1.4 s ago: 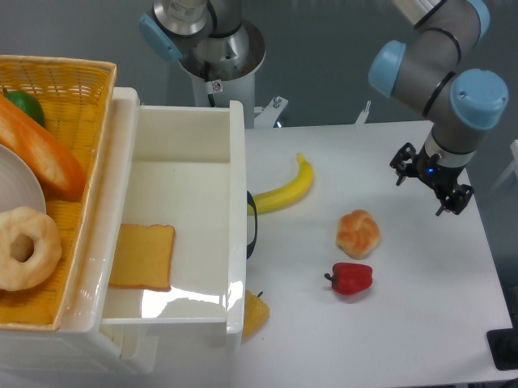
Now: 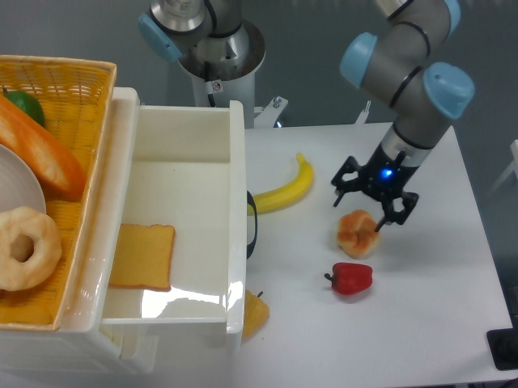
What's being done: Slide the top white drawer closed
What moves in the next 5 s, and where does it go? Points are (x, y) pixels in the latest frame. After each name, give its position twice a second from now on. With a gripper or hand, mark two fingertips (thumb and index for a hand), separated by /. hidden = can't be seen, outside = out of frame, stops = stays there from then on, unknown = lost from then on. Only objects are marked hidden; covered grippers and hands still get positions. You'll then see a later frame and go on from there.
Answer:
white drawer with black handle: (180, 217) (180, 217) (180, 217) (180, 217) (180, 217) (173, 217) (163, 219) (153, 221) (141, 223) (129, 221) (126, 221)
slice of toast: (142, 257) (142, 257) (142, 257) (142, 257) (142, 257) (133, 257) (122, 257) hidden hidden hidden hidden
gripper: (374, 227)/(334, 205) (327, 228)/(313, 223) (291, 229)/(291, 229) (277, 235)/(277, 235) (261, 236)/(261, 236) (249, 234)/(249, 234) (230, 235)/(230, 235) (206, 237)/(206, 237) (178, 236)/(178, 236) (157, 240)/(157, 240) (168, 244)/(162, 242)

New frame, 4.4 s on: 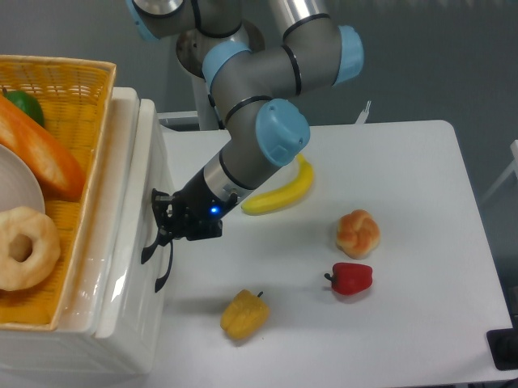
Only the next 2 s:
human hand: outside outside outside (142, 309)/(144, 299) (147, 272)/(144, 267)
gripper: (159, 241)/(159, 241) (157, 242)/(157, 242) (305, 244)/(271, 236) (392, 214)/(350, 212) (433, 205)/(386, 192)

